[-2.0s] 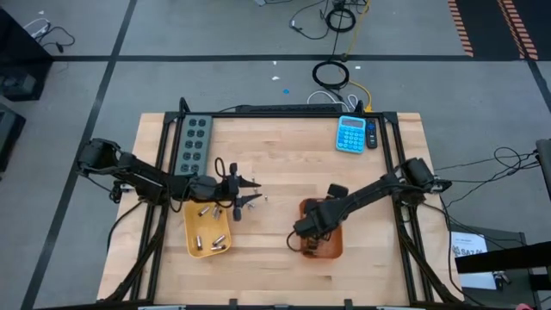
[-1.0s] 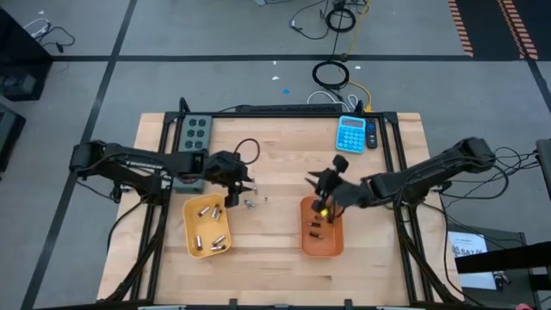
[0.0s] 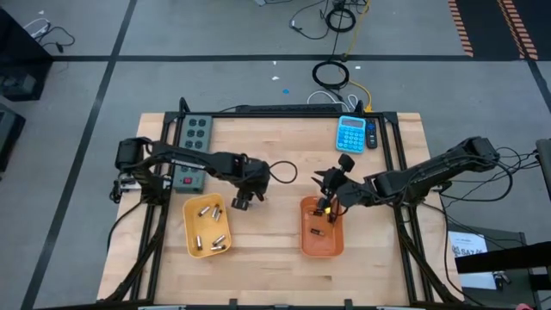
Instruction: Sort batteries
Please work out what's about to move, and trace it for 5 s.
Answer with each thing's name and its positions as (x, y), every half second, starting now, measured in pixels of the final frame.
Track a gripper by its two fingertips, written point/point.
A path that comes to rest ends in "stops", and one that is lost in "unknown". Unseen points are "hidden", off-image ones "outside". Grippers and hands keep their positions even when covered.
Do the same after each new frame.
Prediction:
robot's left gripper: (256, 185)/(253, 194) (258, 186)/(255, 195) (258, 188)/(258, 191) (212, 214)/(211, 217) (216, 214)/(215, 225) (253, 170)/(254, 182) (255, 167)/(256, 177) (256, 170)/(257, 180) (255, 179)/(255, 180) (261, 173)/(262, 174) (258, 176)/(258, 177)
robot's right gripper: (312, 177)/(315, 173) (312, 180)/(314, 176) (313, 181)/(315, 177) (314, 185)/(316, 181) stops

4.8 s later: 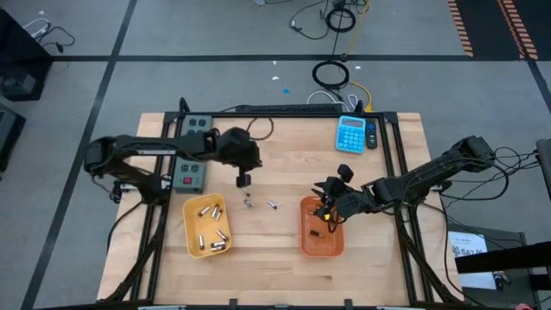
silver battery: (248, 204) (248, 204) (248, 204) (248, 204) (248, 204) hidden hidden hidden hidden hidden (214, 223)
robot's left gripper: (261, 164)/(261, 165) (227, 207)/(226, 209) (211, 212)/(212, 216) (220, 212)/(220, 219) (247, 198)/(247, 208) (252, 199)/(252, 212) (251, 200)/(251, 211) (252, 202)/(252, 204) (216, 211)/(216, 213) (213, 212)/(214, 221) (238, 188)/(239, 198)
robot's right gripper: (312, 189)/(314, 185) (317, 181)/(320, 177) (295, 186)/(297, 181) (298, 186)/(300, 182) (308, 174)/(310, 169) (308, 170)/(309, 166) (307, 170)/(309, 166) (307, 170)/(309, 166) (308, 171)/(309, 166) (305, 173)/(307, 168) (298, 178)/(300, 174)

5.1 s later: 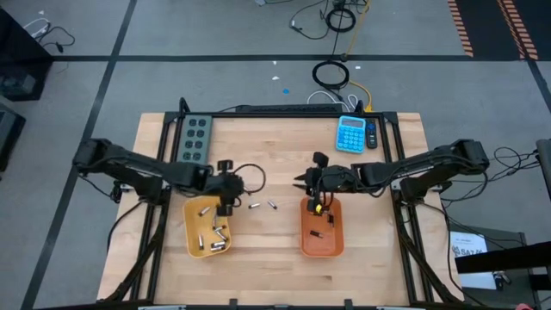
silver battery: (245, 192) hidden hidden hidden hidden hidden hidden (202, 227) stops
robot's left gripper: (240, 184)/(240, 194) (250, 183)/(247, 196) (248, 191)/(245, 199) (246, 195)/(246, 195) (245, 192)/(245, 193) (214, 213)/(214, 214) (220, 216)/(220, 222) (249, 214)/(248, 222) (257, 204)/(258, 216) (256, 213)/(256, 215) (253, 217)/(253, 218)

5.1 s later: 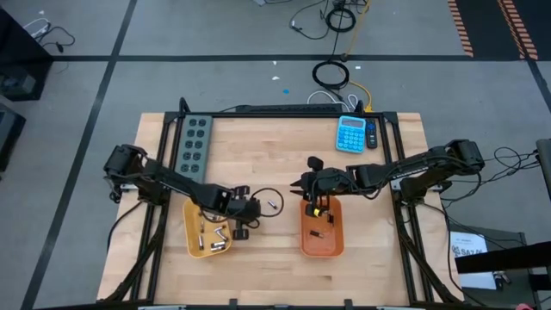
robot's left gripper: (254, 216)/(254, 217) (227, 219)/(227, 220) (208, 219)/(208, 221) (206, 210)/(207, 213) (225, 208)/(226, 216) (251, 201)/(250, 213) (266, 198)/(264, 209) (274, 199)/(271, 209) (272, 207)/(271, 211) (269, 211)/(268, 212) (247, 204)/(247, 205)
robot's right gripper: (291, 190)/(291, 186) (294, 193)/(294, 189) (293, 193)/(293, 188) (293, 193)/(293, 188) (291, 193)/(292, 188) (291, 198)/(291, 193) (295, 202)/(295, 197) (296, 200)/(297, 196) (296, 200)/(296, 195) (297, 199)/(297, 194) (299, 196)/(299, 191)

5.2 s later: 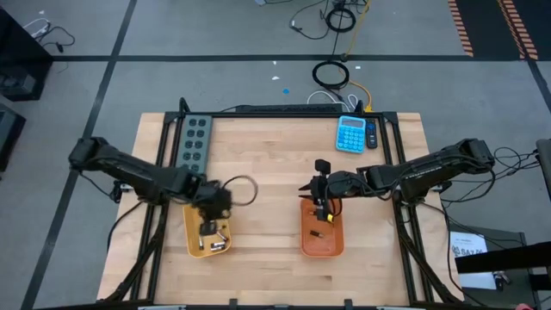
robot's left gripper: (224, 215)/(224, 217) (214, 211)/(215, 220) (220, 204)/(220, 215) (218, 188)/(219, 198) (219, 183)/(220, 186) (215, 175)/(216, 176) stops
robot's right gripper: (299, 195)/(299, 190) (298, 196)/(298, 191) (320, 183)/(320, 183) (330, 179)/(330, 179) (332, 171)/(332, 171) stops

